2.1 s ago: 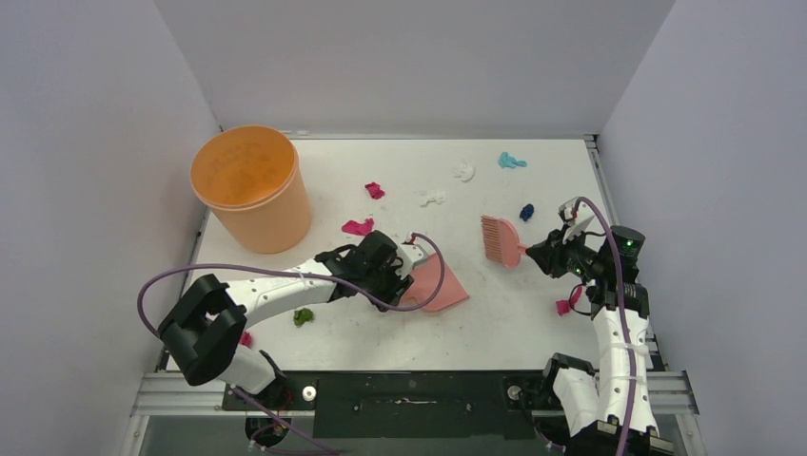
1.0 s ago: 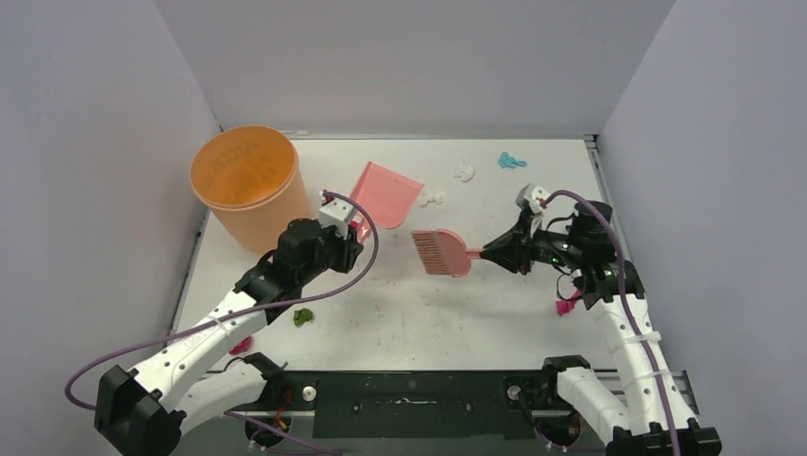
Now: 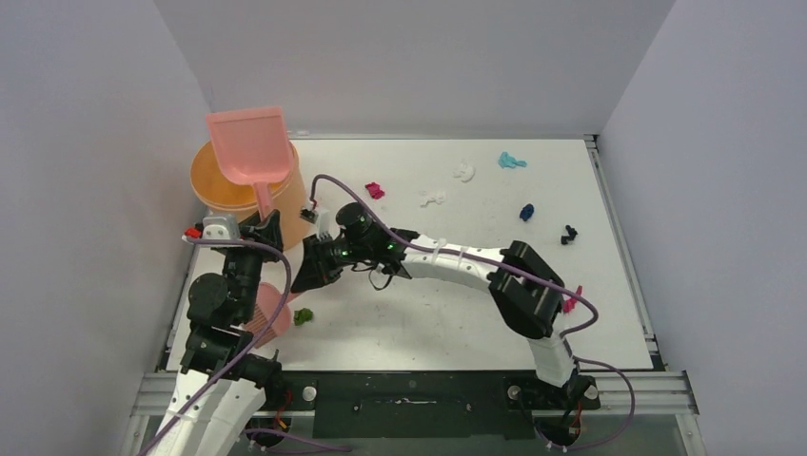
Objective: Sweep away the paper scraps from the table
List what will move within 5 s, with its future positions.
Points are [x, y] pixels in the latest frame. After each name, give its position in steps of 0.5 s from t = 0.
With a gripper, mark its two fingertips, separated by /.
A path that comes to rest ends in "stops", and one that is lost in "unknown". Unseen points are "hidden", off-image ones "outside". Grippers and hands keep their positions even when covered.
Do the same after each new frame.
pink dustpan: [251, 152] [247, 150] [248, 150] [255, 150] [345, 151] [405, 243] [424, 320] [426, 322] [427, 311] [426, 302] [421, 299]
pink hand brush: [271, 311] [263, 314] [309, 303] [408, 255] [460, 211] [504, 219] [502, 244] [481, 253] [466, 251] [456, 235] [455, 190]
green paper scrap: [303, 316] [303, 316] hidden hidden [439, 242] hidden [439, 242] [439, 242] hidden hidden [439, 242]
round magenta paper scrap: hidden [250, 346] [297, 330] [394, 280] [445, 272] [446, 272] [446, 272] [445, 273] [432, 281] [421, 285] [414, 281]
robot's left gripper: [264, 209]/[277, 208] [260, 207]/[272, 206] [262, 207]/[273, 206] [266, 206]/[278, 206] [323, 204]/[334, 207] [364, 276]/[373, 282] [379, 337]/[388, 345] [383, 342]/[393, 349] [390, 338]/[399, 344] [387, 325]/[397, 330] [378, 328]/[388, 332]
robot's right gripper: [292, 288]/[294, 286] [262, 293]/[266, 292] [318, 299]/[323, 298] [421, 247]/[425, 247] [482, 209]/[486, 208] [516, 216]/[520, 212] [513, 242]/[517, 239] [489, 252]/[493, 248] [464, 268]/[466, 264] [475, 223]/[478, 219] [464, 162]/[468, 158]

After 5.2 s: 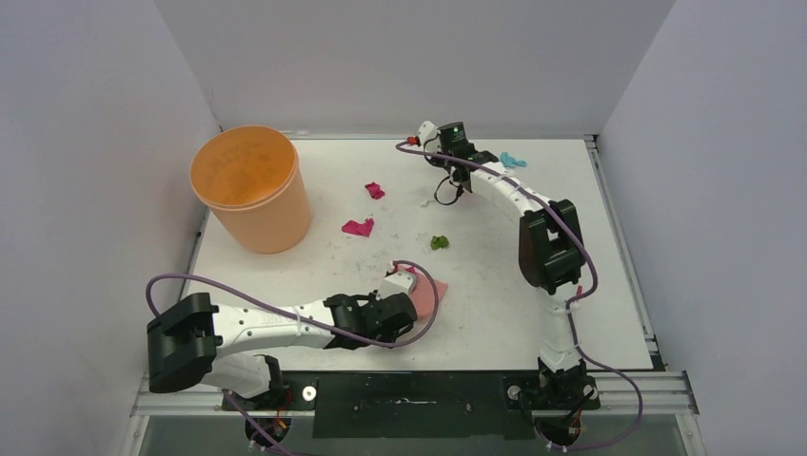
pink dustpan: [419, 297] [429, 288] [425, 287] [403, 293] [381, 299] [368, 306] [366, 311] [369, 310] [375, 307] [379, 304] [380, 302]
pink hand brush: [454, 169] [444, 198] [433, 245] [421, 229] [410, 213] [381, 216] [362, 236] [385, 243] [410, 239] [403, 252] [397, 259]
green paper scrap: [439, 242] [438, 249] [436, 267] [411, 284] [385, 301] [370, 315] [368, 319] [371, 321] [377, 319] [382, 314] [383, 311]
wide magenta paper scrap: [358, 227] [358, 227] [358, 227] [358, 227] [358, 227] [358, 227] hidden hidden [400, 256] hidden hidden
twisted white paper scrap: [432, 198] [419, 215] [388, 254] [385, 258] [382, 261] [381, 262] [381, 262] [383, 269] [385, 278] hidden hidden
robot's left gripper: [383, 327]/[393, 331] [399, 316]/[409, 320] [396, 316]/[406, 320] [389, 325]/[399, 329] [354, 327]/[365, 329] [336, 342]/[347, 344] [336, 347]/[347, 348] [336, 349]/[347, 351] [343, 348]/[353, 351] [350, 340]/[361, 343] [353, 338]/[363, 341]
robot's right gripper: [461, 160]/[463, 157] [441, 197]/[443, 193] [436, 243]/[438, 238] [447, 234]/[450, 231] [427, 196]/[429, 191] [381, 209]/[383, 205] [360, 225]/[359, 220] [394, 250]/[392, 245] [420, 215]/[422, 210] [395, 247]/[397, 243] [404, 234]/[406, 230]

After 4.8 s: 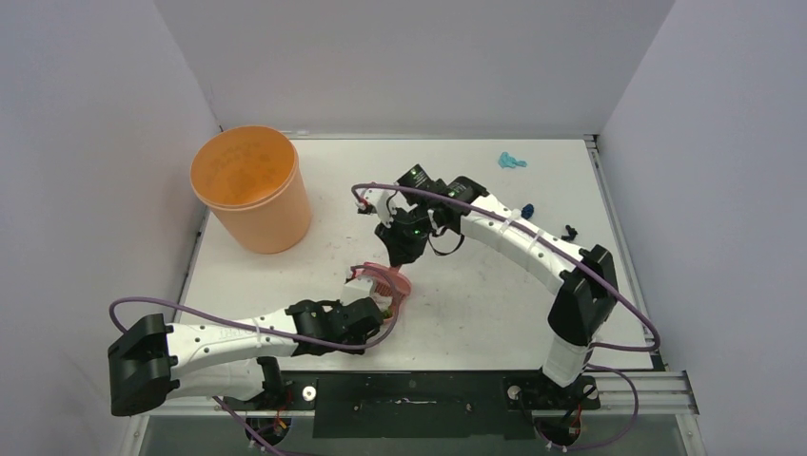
pink dustpan: [381, 302] [380, 300] [381, 308] [379, 304] [382, 296] [386, 277] [389, 249] [386, 213] [336, 169] [288, 131] [265, 130]
pink hand brush: [388, 275] [416, 225] [403, 233] [389, 261] [414, 251] [444, 238] [465, 239] [478, 238] stops
green paper scrap: [385, 312] [379, 309] [380, 317] [382, 314] [385, 307] [388, 289] [390, 262] [386, 226] [334, 181] [286, 142] hidden
round magenta paper scrap: hidden [367, 299] hidden hidden hidden hidden hidden [371, 216] [320, 180] [274, 149] hidden
wide magenta paper scrap: hidden [386, 271] [384, 274] hidden [380, 272] [380, 256] [381, 227] [377, 191] [325, 154] [277, 123] hidden
twisted white paper scrap: hidden [376, 293] [376, 301] [378, 299] [381, 292] [384, 273] [387, 245] [383, 209] [332, 165] [285, 127] hidden
round white paper scrap: [382, 301] [381, 299] [382, 305] [384, 302] [389, 296] [394, 277] [397, 249] [393, 211] [340, 167] [291, 130] hidden
robot's left gripper: [353, 338]/[363, 341] [352, 335]/[363, 337] [346, 342]/[356, 345] [345, 340]/[356, 342] [352, 333]/[362, 336] [359, 328]/[369, 331] [363, 312]/[373, 316] [359, 256]/[371, 258] [333, 207]/[343, 206] [295, 181]/[300, 175] [279, 175]/[275, 169]
robot's right gripper: [393, 262]/[394, 258] [432, 195]/[435, 191] [419, 217]/[421, 213] [390, 259]/[392, 255] [432, 232]/[435, 227] [501, 224]/[505, 223] [504, 233]/[507, 232] stops

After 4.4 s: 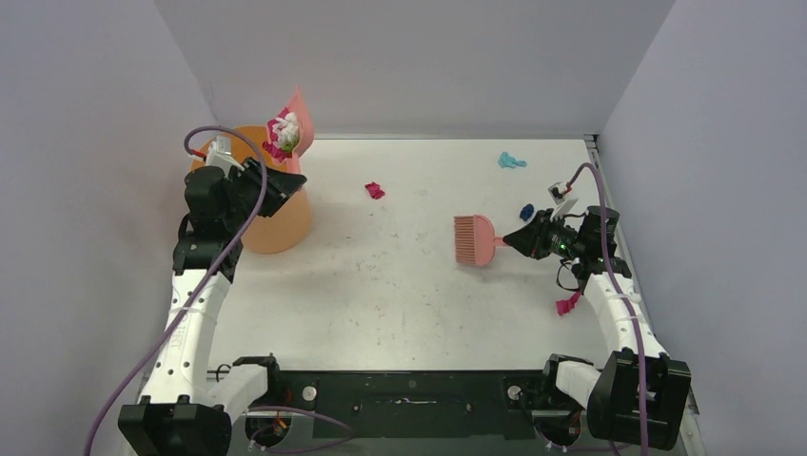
pink dustpan: [291, 131] [268, 130] [248, 126] [280, 85] [389, 165] [455, 283] [460, 329] [469, 335] [478, 333] [475, 330] [475, 326]
pink hand brush: [479, 241] [479, 241] [479, 241] [480, 240] [533, 198] [591, 215] hidden [520, 270] [522, 258] [561, 242] [561, 246]
long magenta paper scrap: [569, 301] [569, 301] [569, 301] [569, 301] [569, 301] [569, 301] [554, 300] [513, 298] [501, 296] stops
black paper scrap: hidden hidden hidden hidden [569, 234] [569, 234] [569, 234] hidden hidden [569, 234] [554, 241]
robot's left gripper: [297, 183]/[303, 177] [280, 177]/[277, 170] [276, 171]/[270, 165] [288, 147]/[286, 141] [373, 205]/[380, 206] [417, 315]/[424, 325] [408, 323]/[413, 334] [417, 331]/[422, 341] [436, 328]/[440, 338] [433, 326]/[439, 336] [429, 326]/[435, 336]
robot's right gripper: [505, 237]/[508, 236] [505, 237]/[508, 236] [505, 237]/[508, 236] [505, 237]/[508, 236] [545, 185]/[550, 182] [608, 255]/[614, 252] [594, 277]/[599, 275] [539, 260]/[544, 257] [528, 245]/[531, 242] [581, 202]/[586, 199] [545, 226]/[549, 223]

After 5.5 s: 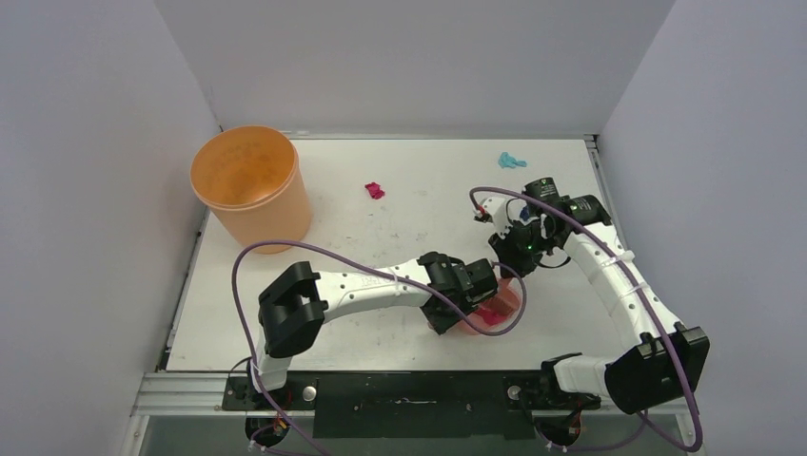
pink dustpan: [483, 311] [476, 308] [469, 309] [459, 308] [438, 303] [417, 299] [385, 293] [365, 291] [368, 291] [381, 285] [401, 278]
pink hand brush: [504, 293] [532, 228] [530, 202] [489, 222] [476, 214] [463, 206] [451, 196] hidden [382, 217] [399, 243] [446, 201]
small magenta paper scrap: [375, 190] [375, 190] [375, 190] [375, 190] [375, 190] [375, 190] [375, 190] [375, 190] hidden hidden [407, 276]
long magenta paper scrap: [490, 314] [485, 309] [477, 308] [465, 308] [445, 303] [425, 299] [394, 292] [374, 288] [377, 289] [387, 291] [402, 285]
dark blue paper scrap: [527, 212] [527, 212] [516, 221] [496, 239] hidden hidden hidden hidden hidden hidden hidden
robot's left gripper: [431, 319]/[437, 329] [430, 317]/[436, 326] [421, 318]/[428, 327] [417, 317]/[424, 325] [418, 314]/[425, 322] [397, 316]/[405, 323] [349, 322]/[360, 325] [335, 325]/[346, 327] [338, 327]/[349, 330] [351, 323]/[361, 326] [368, 314]/[378, 318]
robot's right gripper: [503, 274]/[506, 271] [523, 220]/[526, 217] [539, 179]/[543, 176] [478, 224]/[481, 220] [475, 253]/[477, 250] [476, 209]/[478, 205] [434, 166]/[436, 162] [377, 174]/[378, 170] [380, 207]/[380, 203] [397, 229]/[397, 224] [472, 176]/[475, 173]

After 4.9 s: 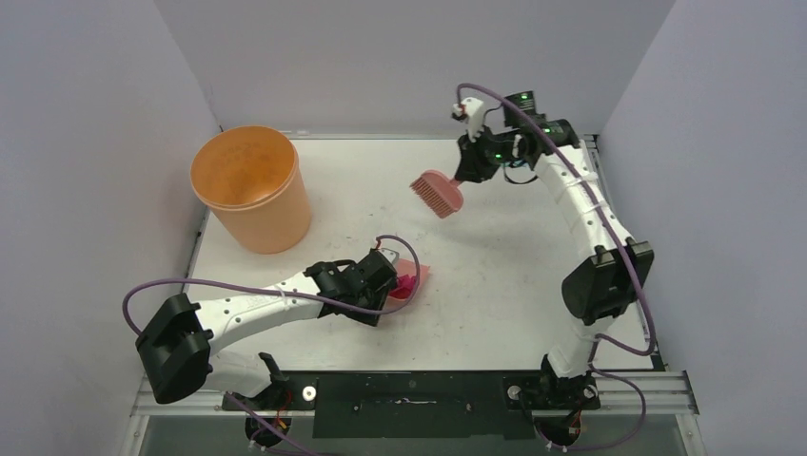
pink dustpan: [400, 283] [405, 255] [394, 207] [370, 175] [306, 133] [267, 130] [259, 127] [258, 124] [316, 128] [377, 208] [406, 278]
pink hand brush: [439, 193] [479, 239] [470, 271] [471, 279] [474, 278] [475, 277] [476, 277] [478, 276] [481, 272] [524, 189] hidden
small magenta paper scrap: [406, 281] [412, 253] [404, 204] [383, 170] [314, 121] [274, 140] hidden hidden hidden [261, 195] [261, 195]
long magenta paper scrap: [401, 290] [407, 262] [398, 214] [377, 180] [311, 132] [271, 149] hidden hidden hidden hidden hidden
dark blue paper scrap: hidden [396, 253] [383, 206] [360, 174] [297, 138] [263, 145] hidden hidden hidden hidden hidden
black paper scrap: hidden hidden [381, 200] [360, 181] [298, 146] [264, 152] hidden hidden hidden hidden hidden
robot's left gripper: [367, 315]/[377, 319] [371, 291]/[381, 295] [364, 247]/[375, 250] [348, 218]/[358, 219] [310, 180]/[318, 177] [286, 180]/[284, 171] [283, 168]/[281, 161] [284, 169]/[281, 161] [318, 167]/[321, 161] [367, 261]/[375, 262] [370, 312]/[379, 317]
robot's right gripper: [456, 177]/[459, 173] [506, 227]/[509, 226] [492, 263]/[494, 262] [498, 265]/[500, 264] [501, 264]/[503, 263] [502, 263]/[504, 262] [503, 263]/[505, 262] [505, 263]/[507, 262] [507, 263]/[509, 262] [544, 178]/[548, 176] [534, 132]/[538, 128]

